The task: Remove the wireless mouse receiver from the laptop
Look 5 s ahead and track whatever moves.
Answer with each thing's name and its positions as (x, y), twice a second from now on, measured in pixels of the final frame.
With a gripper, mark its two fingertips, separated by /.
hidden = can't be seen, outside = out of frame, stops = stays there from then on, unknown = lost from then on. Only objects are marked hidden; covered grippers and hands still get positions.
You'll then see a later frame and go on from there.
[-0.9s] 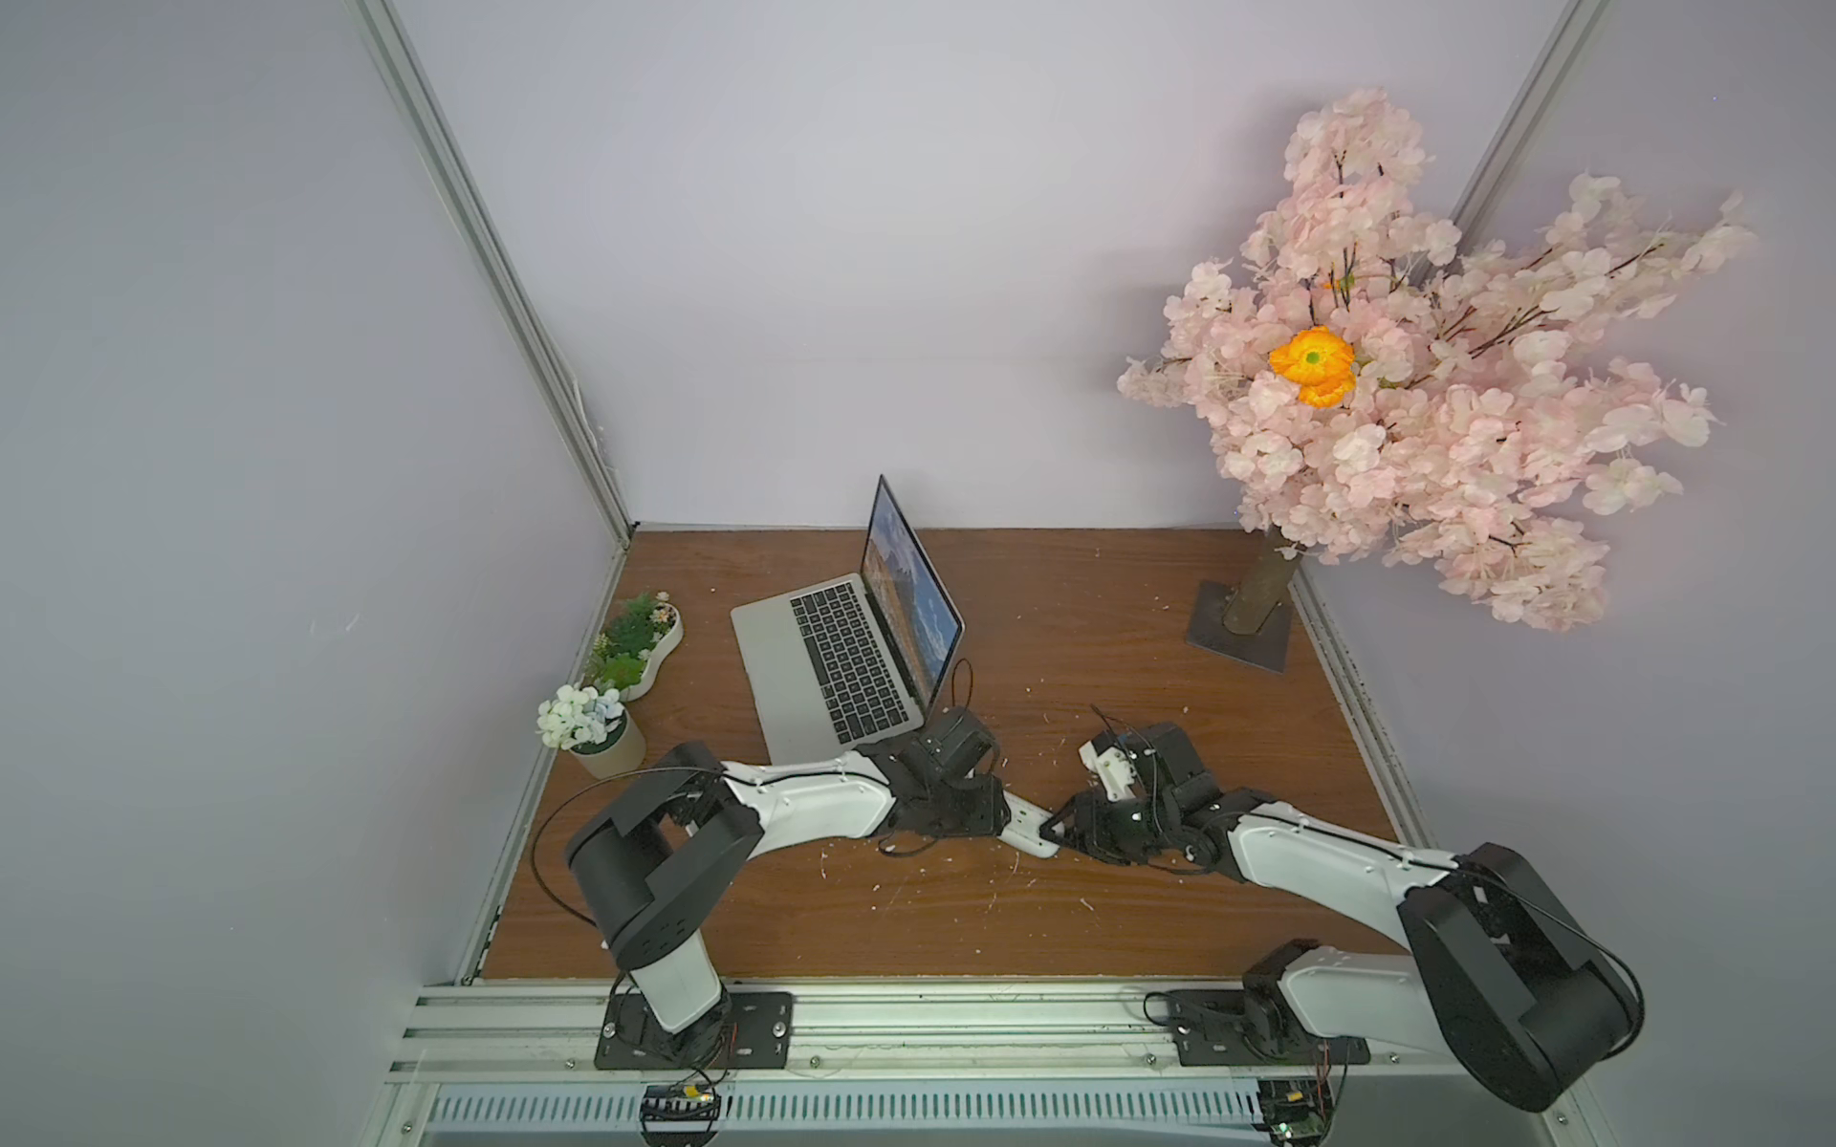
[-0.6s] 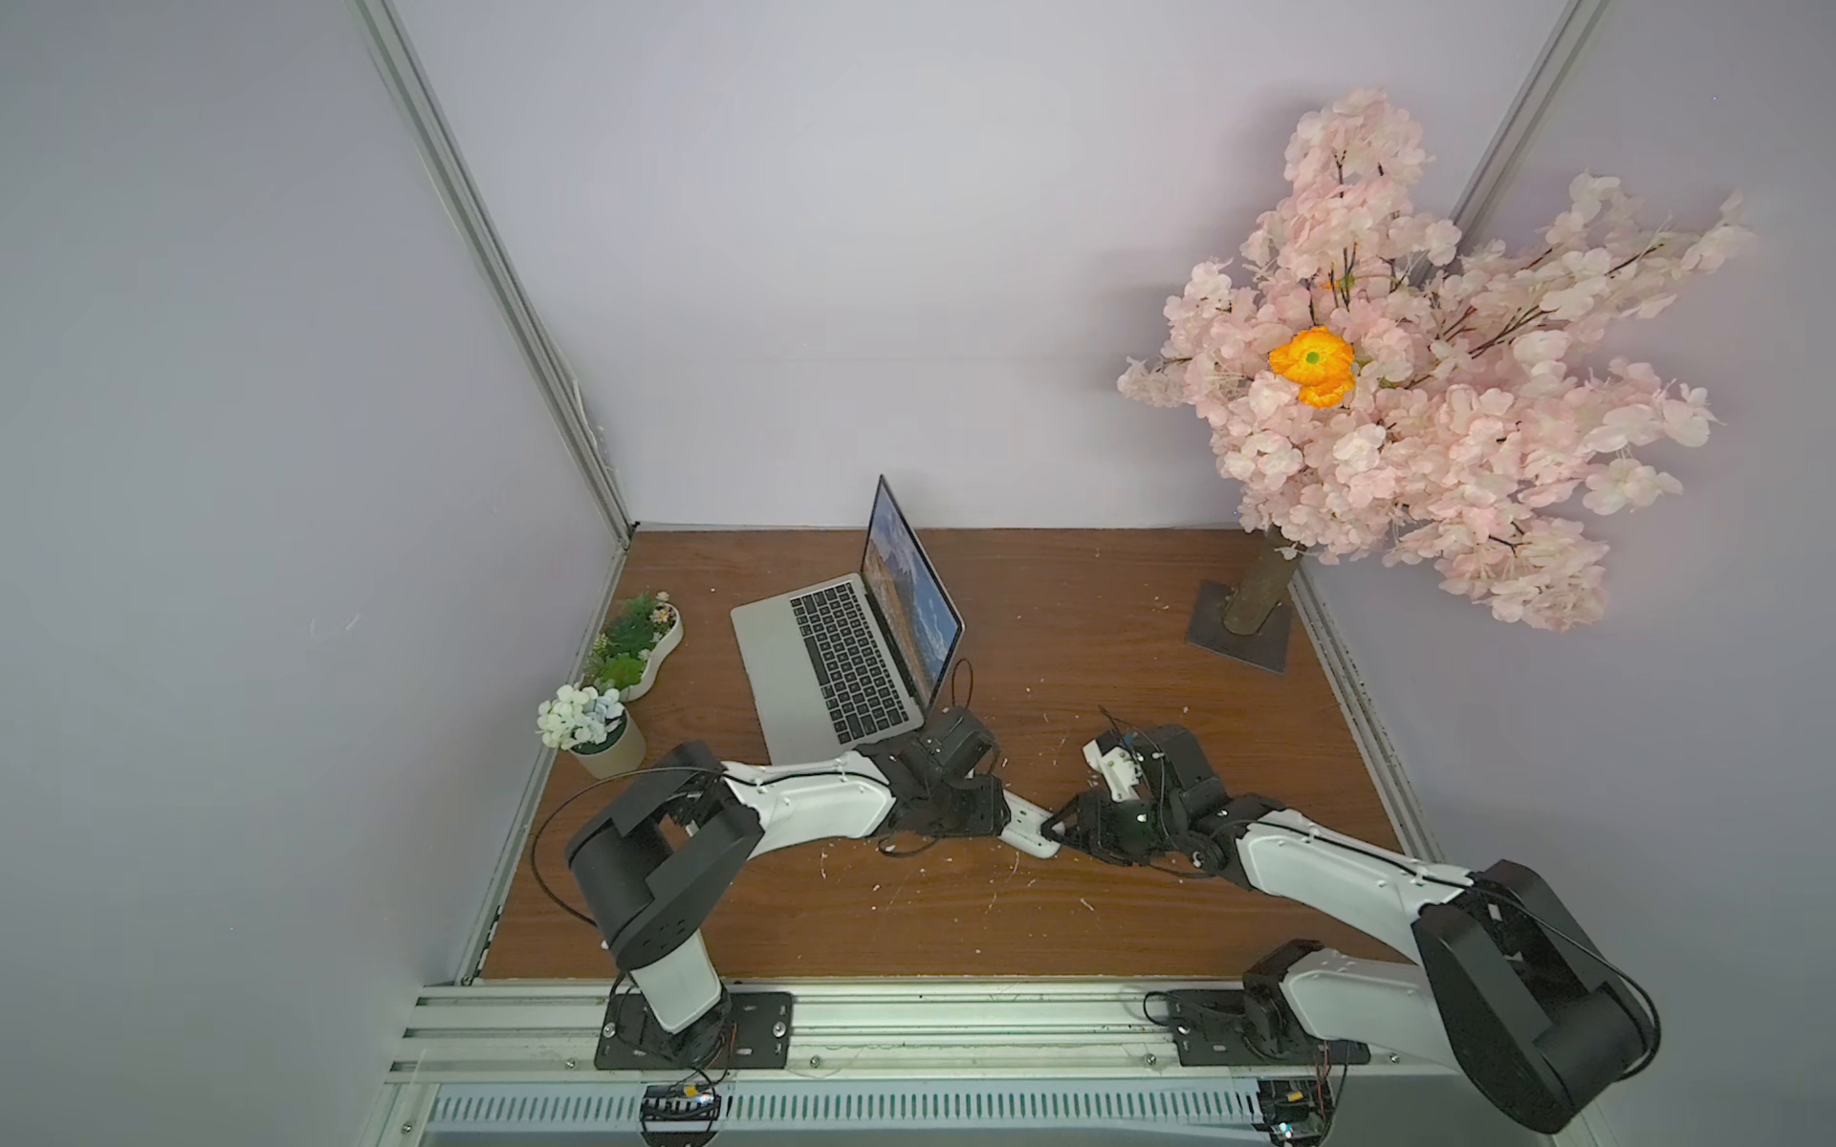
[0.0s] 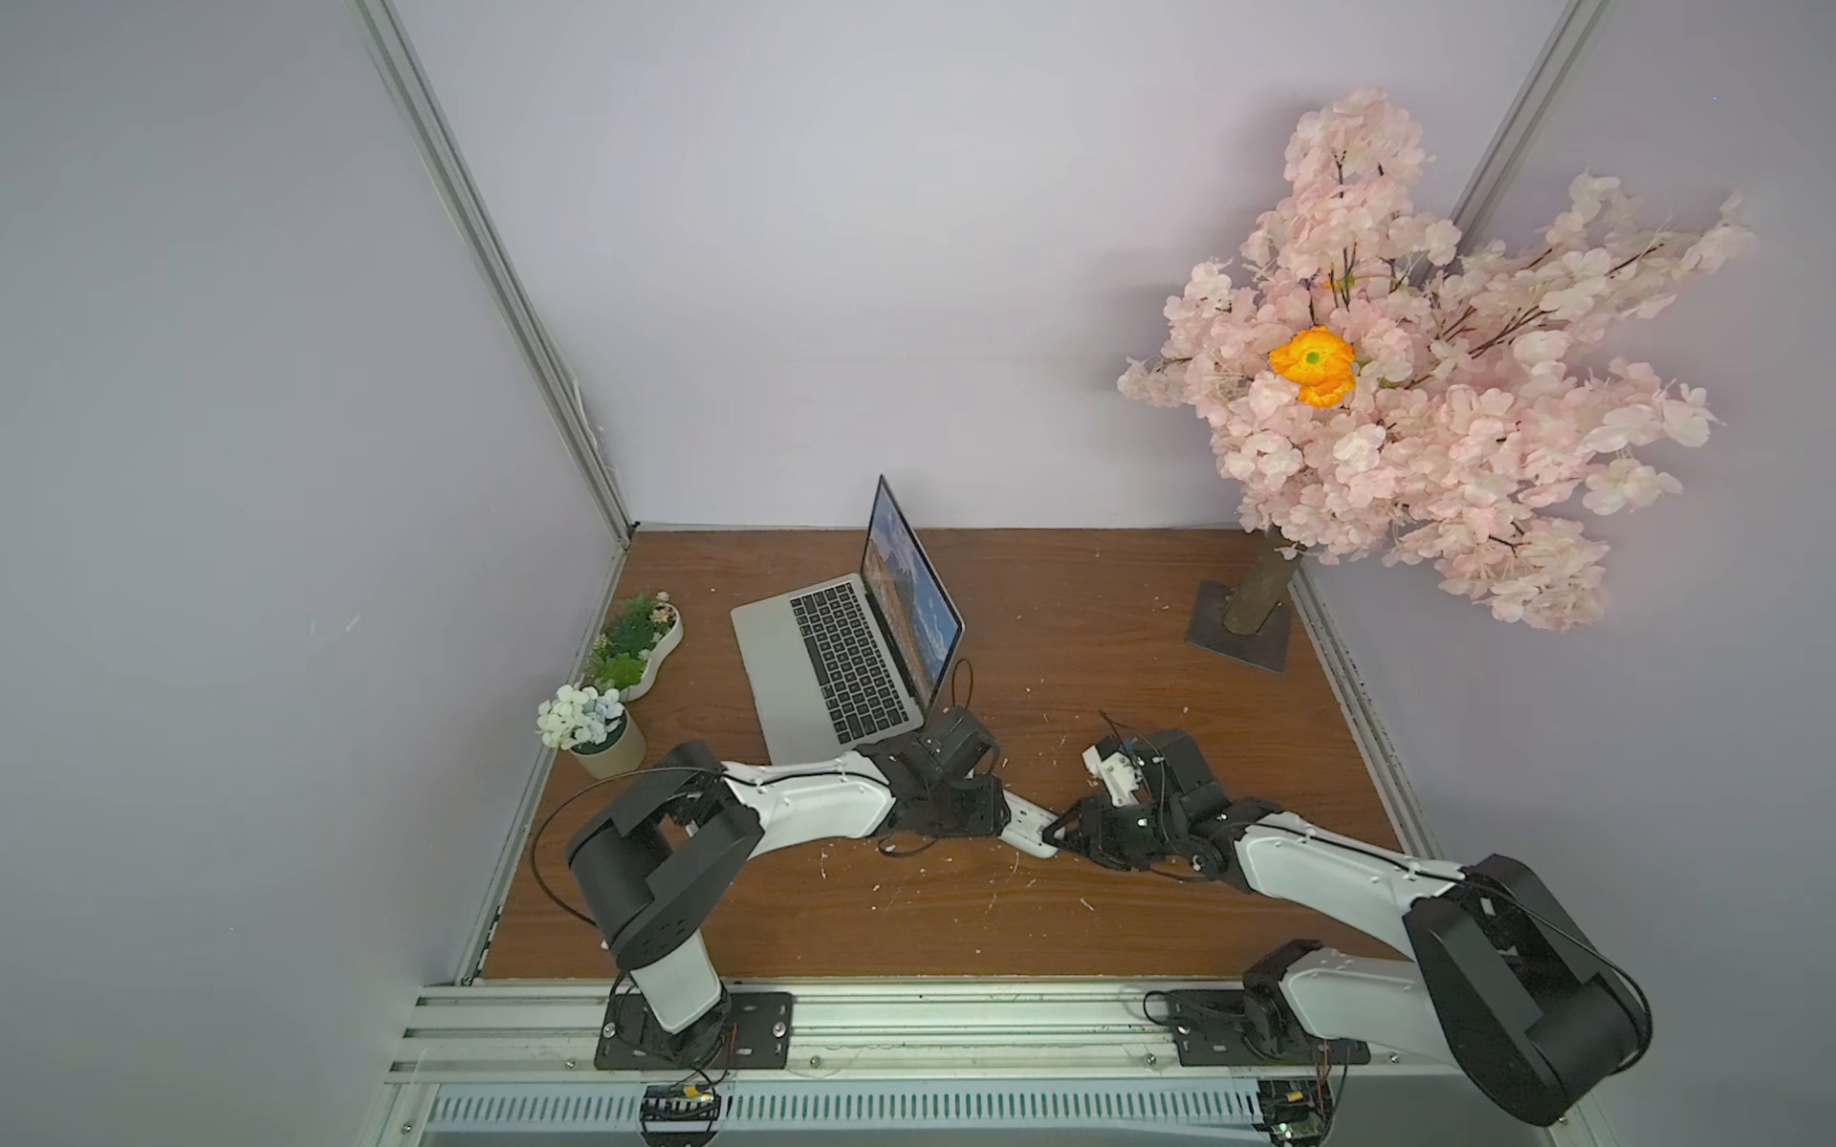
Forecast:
white wireless mouse: (1024, 823) (1024, 823) (1024, 823) (1021, 820) (1023, 820) (1024, 820) (1024, 820) (1035, 784) (1047, 748) (1053, 728) hidden
left gripper: (1001, 832)/(1010, 800) (1001, 832)/(1010, 800) (1001, 831)/(1010, 800) (1001, 829)/(1010, 797) (1001, 829)/(1010, 797) (1001, 829)/(1010, 797) (998, 829)/(1007, 797) (985, 830)/(989, 797) (971, 831)/(971, 797) (922, 817)/(916, 785) (868, 798)/(857, 770)
right gripper: (1041, 837)/(1041, 829) (1042, 837)/(1042, 829) (1044, 837)/(1044, 829) (1041, 834)/(1041, 826) (1041, 822)/(1041, 814) (1038, 832)/(1038, 823) (1033, 832)/(1033, 823) (1046, 800)/(1052, 787) (1060, 768)/(1071, 751) (1048, 766)/(1068, 744) (1008, 803)/(1039, 778)

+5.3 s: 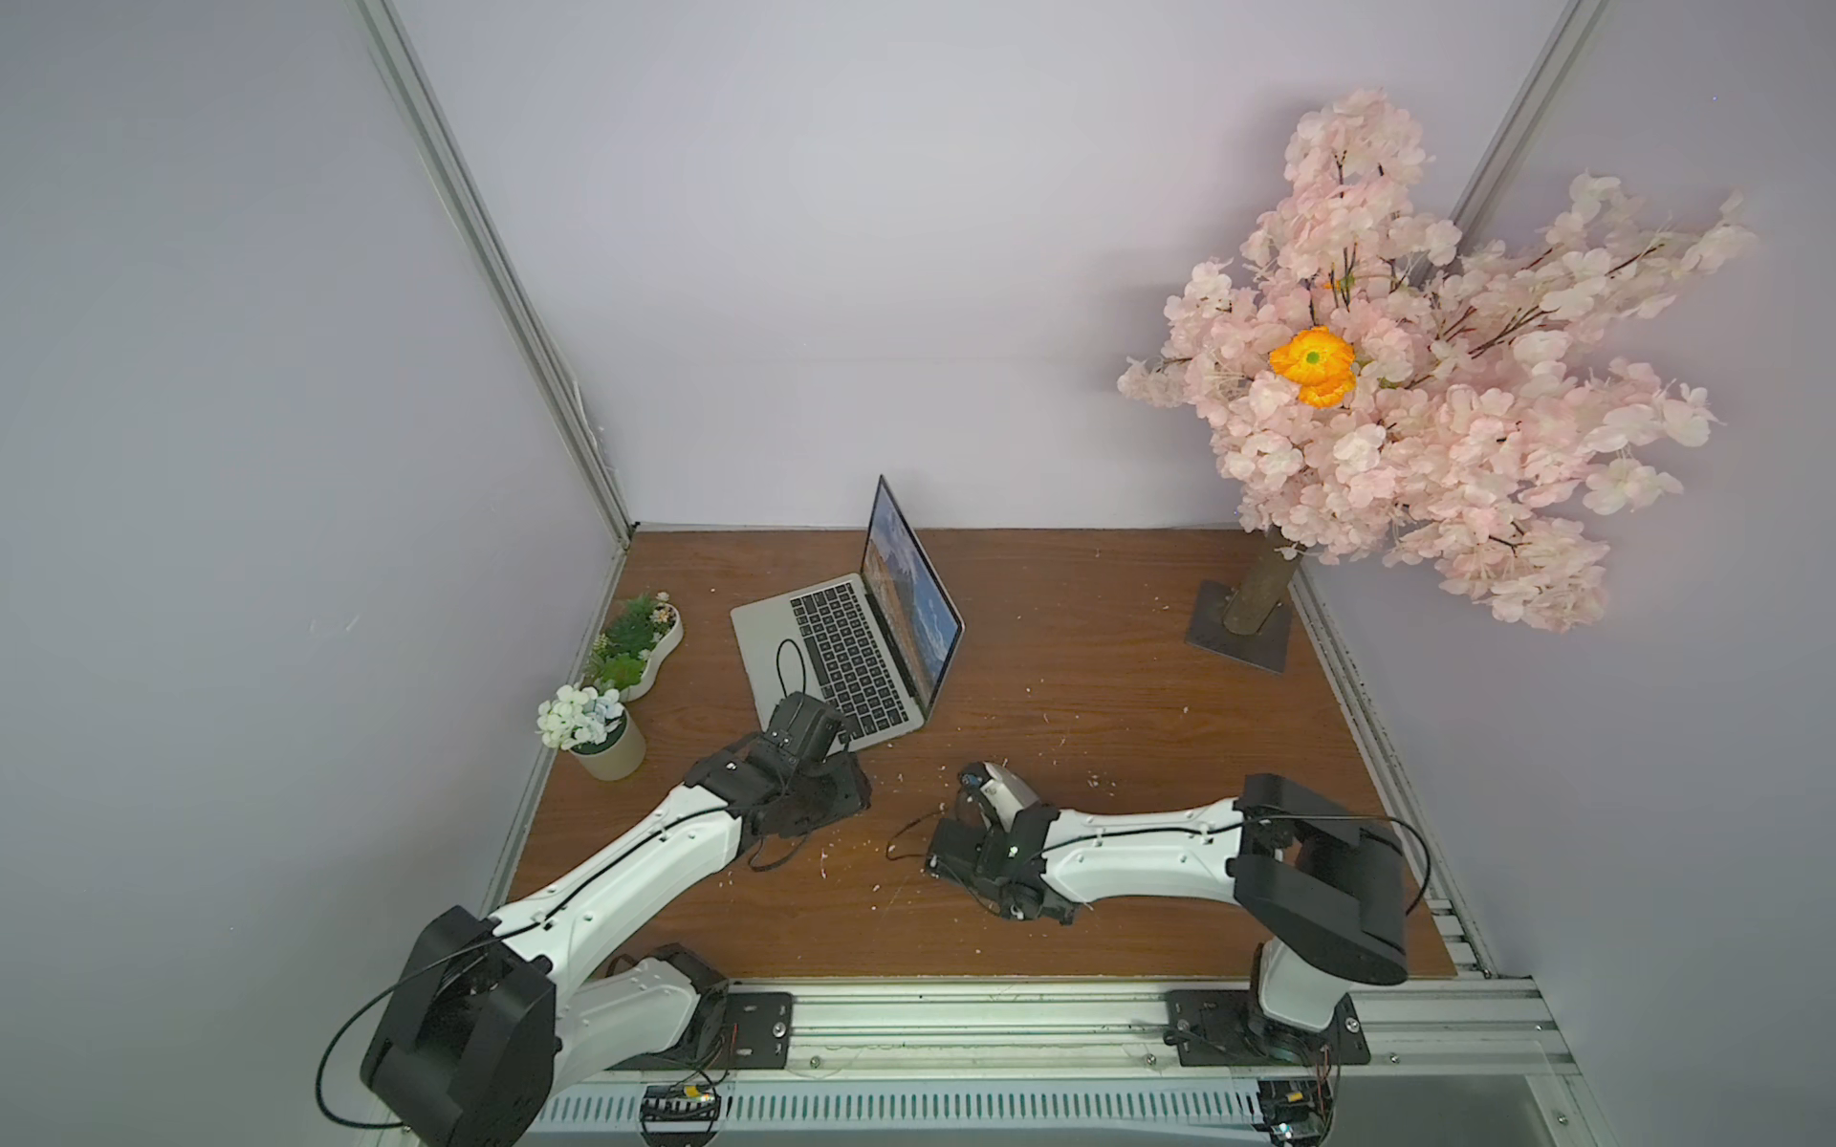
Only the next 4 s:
left gripper: (866, 800)/(855, 771) (866, 806)/(855, 777) (863, 812)/(852, 783) (858, 814)/(846, 786) (832, 757)/(803, 737) (795, 677)/(737, 668) (752, 701)/(689, 700) (754, 680)/(683, 684) (754, 674)/(683, 680)
right gripper: (984, 829)/(1021, 806) (978, 829)/(1018, 809) (984, 829)/(1018, 803) (1010, 814)/(1030, 791) (1020, 760)/(1066, 745) (1053, 671)/(1119, 668) (1172, 696)/(1247, 697) (1186, 673)/(1264, 676) (1173, 657)/(1254, 660)

